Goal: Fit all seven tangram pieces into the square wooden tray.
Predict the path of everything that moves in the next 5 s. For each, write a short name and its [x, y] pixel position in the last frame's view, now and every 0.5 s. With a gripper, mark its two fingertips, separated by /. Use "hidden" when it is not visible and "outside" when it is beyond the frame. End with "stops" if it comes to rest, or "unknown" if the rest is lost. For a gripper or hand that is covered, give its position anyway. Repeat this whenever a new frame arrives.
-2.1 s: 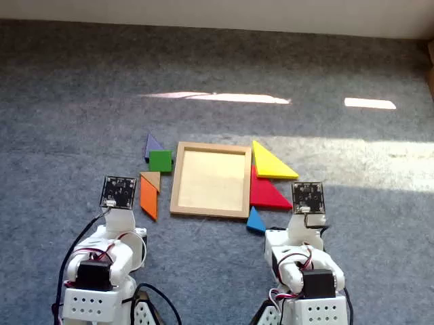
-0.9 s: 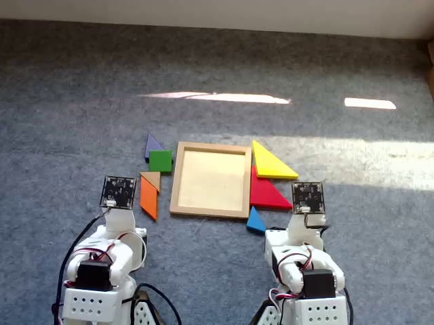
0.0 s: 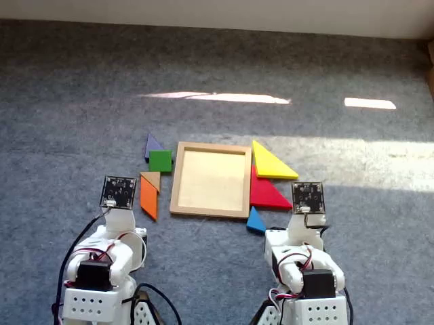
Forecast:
large yellow triangle: [269, 165] [269, 165] [269, 165] [269, 165] [269, 165] [269, 165] [273, 166] [291, 176] [303, 192] [303, 192] [310, 196]
right gripper: [293, 240]/[298, 240] [293, 240]/[298, 240] [305, 235]/[311, 234] [297, 205]/[302, 204] [288, 175]/[293, 174] [271, 161]/[277, 160] [270, 163]/[275, 162] [286, 172]/[292, 172] [299, 183]/[305, 182] [292, 178]/[297, 177] [302, 190]/[308, 189]

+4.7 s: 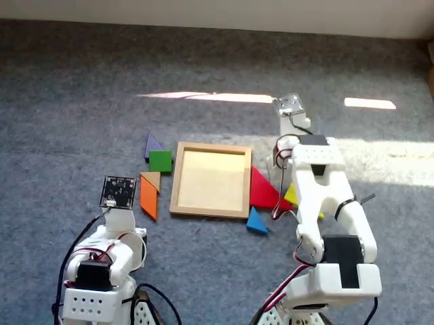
large yellow triangle: [303, 192] [315, 199] [329, 208] [335, 212] [336, 215] [331, 214] [325, 174] [326, 118] [325, 118] [325, 119] [322, 121]
right gripper: [292, 183]/[297, 181] [309, 195]/[315, 194] [327, 193]/[333, 191] [332, 202]/[338, 200] [329, 218]/[335, 216] [328, 220]/[333, 218] [324, 206]/[330, 204] [321, 181]/[327, 179] [322, 158]/[328, 156] [323, 134]/[328, 134] [322, 124]/[327, 124]

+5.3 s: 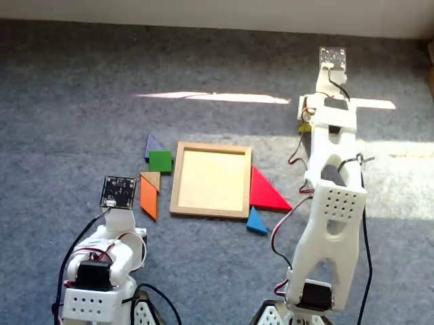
large yellow triangle: [319, 123] [317, 166] [319, 178] [319, 189] [317, 196] [314, 202] [315, 208] [323, 212] [327, 213] stops
large red triangle: [265, 193] [265, 193] [265, 193] [265, 194] [267, 196] [268, 199] [269, 202] stops
right gripper: [320, 123]/[325, 123] [315, 161]/[321, 160] [314, 175]/[319, 173] [312, 187]/[317, 185] [308, 195]/[313, 193] [304, 203]/[310, 201] [303, 210]/[309, 208] [320, 219]/[325, 217] [333, 219]/[339, 217] [327, 214]/[339, 216] [313, 211]/[334, 218]

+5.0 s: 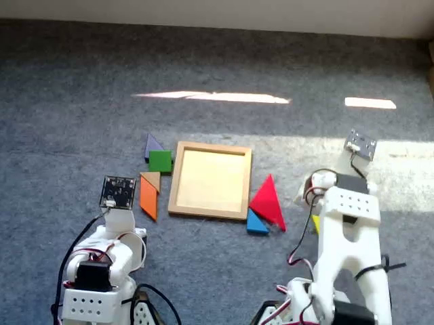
large yellow triangle: [327, 213] [327, 213] [327, 213] [327, 213] [328, 213] [328, 211] [328, 212] [328, 213] [330, 213] [330, 213] [315, 205]
right gripper: [313, 211]/[334, 218] [310, 209]/[335, 219] [309, 212]/[338, 222] [309, 212]/[338, 222] [313, 213]/[340, 222] [313, 198]/[340, 206] [313, 207]/[343, 215] [313, 213]/[344, 220] [315, 214]/[344, 221] [315, 214]/[340, 220] [297, 207]/[322, 210]

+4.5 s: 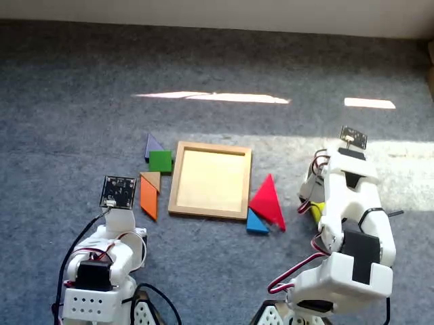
large yellow triangle: [330, 213] [315, 205] [301, 198] [290, 192] [292, 193] [294, 194] [296, 194] [294, 196] stops
large red triangle: [268, 203] [268, 203] [268, 203] [268, 203] [267, 204] [267, 205] [266, 206] [264, 210] [263, 214] stops
small blue triangle: [255, 224] [255, 224] [255, 224] [255, 224] [255, 226] [256, 227] [256, 228] [256, 231] [256, 234] stops
right gripper: [315, 214]/[340, 220] [297, 207]/[322, 210] [278, 201]/[305, 199] [264, 196]/[292, 192] [271, 199]/[300, 197] [278, 201]/[308, 202] [282, 202]/[313, 204] [281, 204]/[314, 202] stops

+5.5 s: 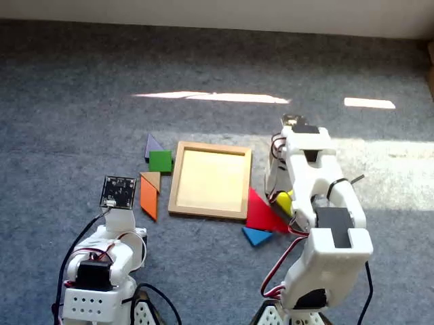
large yellow triangle: [295, 200] [284, 187] [248, 180] [230, 178] [232, 181] stops
right gripper: [281, 207]/[311, 199] [272, 190]/[300, 184] [235, 184]/[264, 177] [218, 182]/[245, 174] [219, 186]/[247, 177] [220, 190]/[248, 180] [230, 190]/[258, 179] [244, 187]/[275, 175] [250, 200]/[280, 188] [253, 217]/[282, 204] [256, 231]/[284, 217]

